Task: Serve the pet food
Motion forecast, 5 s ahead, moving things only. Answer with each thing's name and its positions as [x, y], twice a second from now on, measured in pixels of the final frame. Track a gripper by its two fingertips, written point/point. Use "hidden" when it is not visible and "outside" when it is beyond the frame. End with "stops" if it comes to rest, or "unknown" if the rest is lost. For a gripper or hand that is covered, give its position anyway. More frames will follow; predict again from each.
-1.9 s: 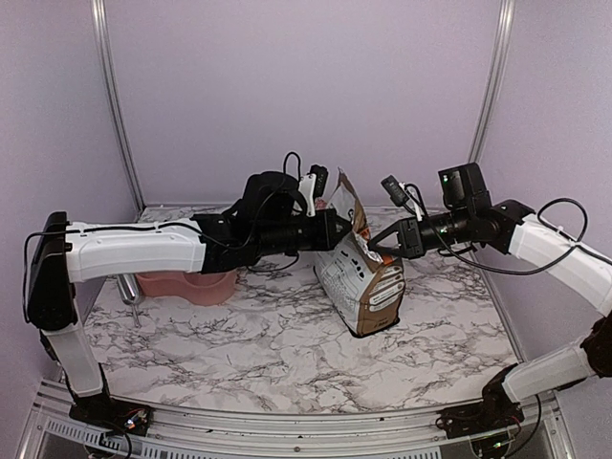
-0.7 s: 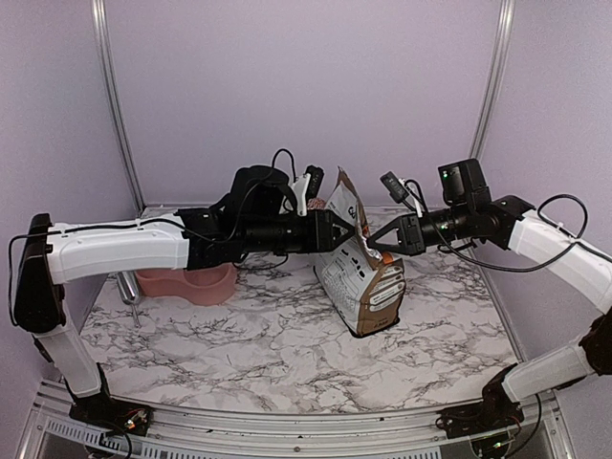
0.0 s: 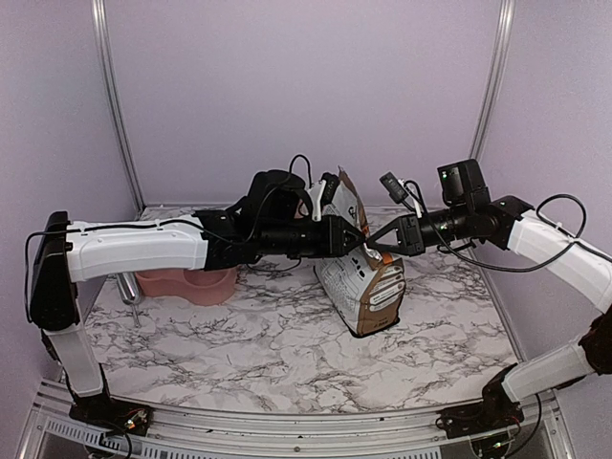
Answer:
robot's left gripper: [353, 240]/[362, 239] [347, 249]/[354, 249] [339, 245]/[353, 244] [344, 220]/[357, 217] [352, 222]/[360, 220] [359, 221]/[359, 221] [359, 222]/[359, 222] [359, 222]/[359, 222] [358, 223]/[358, 223] [357, 224]/[358, 224] [351, 232]/[359, 230]

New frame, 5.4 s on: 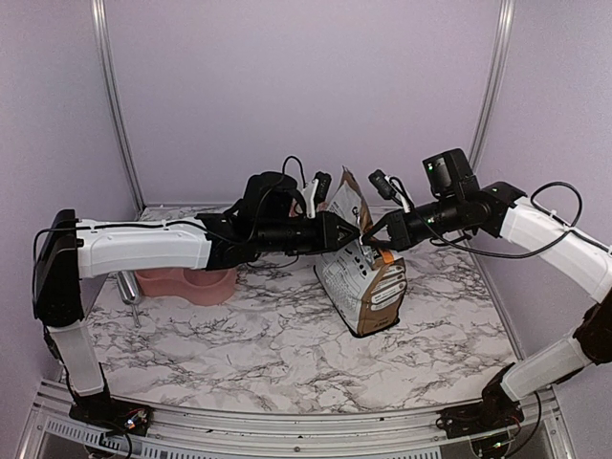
robot's left gripper: [351, 236]/[358, 235] [356, 236]/[356, 236] [358, 233]/[358, 233] [360, 229]/[360, 229] [362, 229]/[362, 229] [362, 229]/[362, 229] [362, 230]/[362, 230] [361, 229]/[362, 229] [362, 229]/[362, 229] [357, 228]/[363, 226] [352, 214]/[363, 211]
robot's right gripper: [364, 240]/[364, 240] [365, 239]/[365, 239] [371, 235]/[371, 235] [379, 230]/[379, 229] [375, 219]/[382, 217] [368, 211]/[379, 209] [360, 216]/[369, 215] [365, 214]/[365, 214] stops

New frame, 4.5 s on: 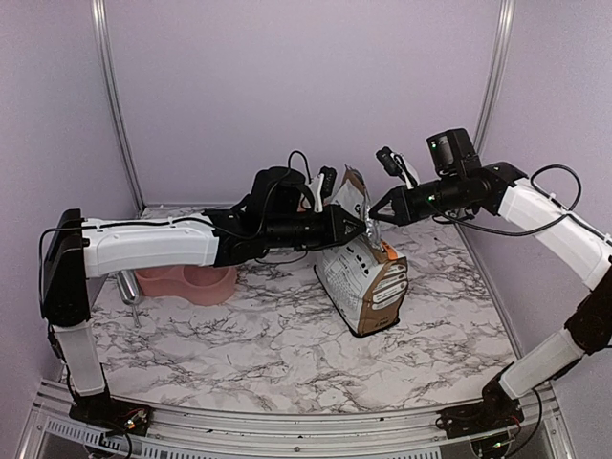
robot's left gripper: [358, 228]/[363, 227] [352, 214]/[363, 211] [361, 211]/[361, 211] [361, 212]/[361, 212] [360, 214]/[360, 214] [358, 216]/[358, 216] [355, 216]/[362, 214] [361, 211]/[365, 210] stops
robot's right gripper: [371, 215]/[371, 215] [369, 217]/[369, 217] [371, 217]/[371, 217] [364, 214]/[374, 212] [361, 200]/[368, 200] [367, 205]/[367, 205] [368, 208]/[368, 208] [370, 209]/[370, 209] [366, 207]/[377, 206] [357, 204]/[371, 204] [363, 201]/[374, 201]

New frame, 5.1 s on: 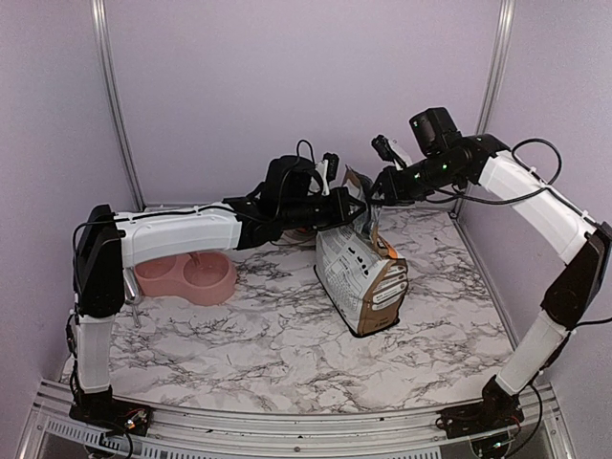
brown and white pet food bag: [361, 264] [359, 262] [356, 261] [344, 258] [338, 260] stops
robot's left gripper: [363, 209]/[363, 209] [361, 209]/[361, 209] [348, 205]/[348, 205] [323, 200]/[323, 200] [305, 197]/[310, 198] [302, 160]/[326, 170] [317, 177]/[336, 187] [323, 184]/[323, 185] [302, 183]/[302, 183] [284, 168]/[300, 175] [284, 164]/[309, 165]
robot's right gripper: [367, 201]/[373, 201] [375, 201]/[375, 201] [373, 194]/[373, 194] [368, 193]/[368, 193] [372, 196]/[372, 196] [363, 169]/[384, 164] [352, 180]/[373, 175] [351, 180]/[360, 178] [363, 178]/[363, 177] [362, 180]/[364, 179] [351, 184]/[372, 176]

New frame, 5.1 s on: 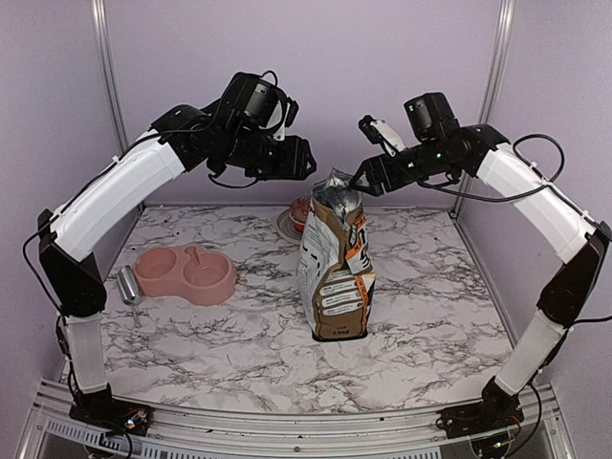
brown and white pet food bag: [337, 261] [336, 261] [334, 260] [330, 257] [323, 256] [324, 256] [360, 254] [373, 252] [379, 251] stops
robot's left gripper: [290, 170]/[314, 169] [308, 198]/[319, 198] [305, 197]/[306, 197] [290, 197]/[290, 197] [275, 196]/[275, 196] [278, 192]/[280, 192] [257, 161]/[287, 159] [157, 219]/[201, 219] [119, 268]/[159, 261] [118, 299]/[154, 287] [122, 309]/[156, 296]
robot's right gripper: [350, 186]/[370, 179] [349, 193]/[366, 186] [357, 189]/[357, 189] [362, 187]/[362, 187] [367, 190]/[367, 190] [368, 191]/[369, 191] [397, 180]/[397, 180] [399, 148]/[408, 145] [404, 124]/[422, 120] [398, 131]/[414, 126] [396, 132]/[412, 126]

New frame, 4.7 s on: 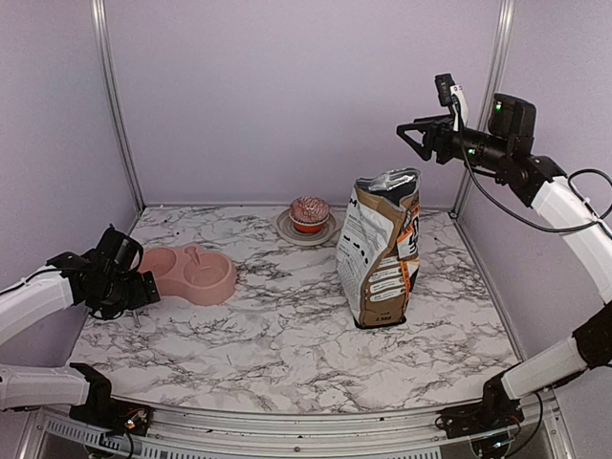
metal scoop: [129, 292] [129, 292] [129, 292] [129, 292] [129, 292] [129, 292] [130, 291] [125, 278] [135, 253] [173, 234] [211, 231]
robot's left gripper: [120, 306]/[155, 293] [125, 312]/[157, 299] [133, 314]/[162, 302] [130, 314]/[156, 304] [125, 314]/[143, 305] [133, 314]/[141, 310] [138, 309]/[140, 308] [130, 299]/[132, 298] [134, 271]/[136, 270] [168, 257]/[171, 257] [218, 258]/[221, 260]
robot's right gripper: [397, 131]/[413, 125] [396, 132]/[411, 126] [393, 136]/[408, 130] [391, 138]/[406, 133] [389, 140]/[405, 134] [390, 140]/[405, 134] [388, 143]/[404, 138] [388, 143]/[403, 138] [383, 144]/[399, 138] [374, 151]/[388, 143] [362, 166]/[371, 156]

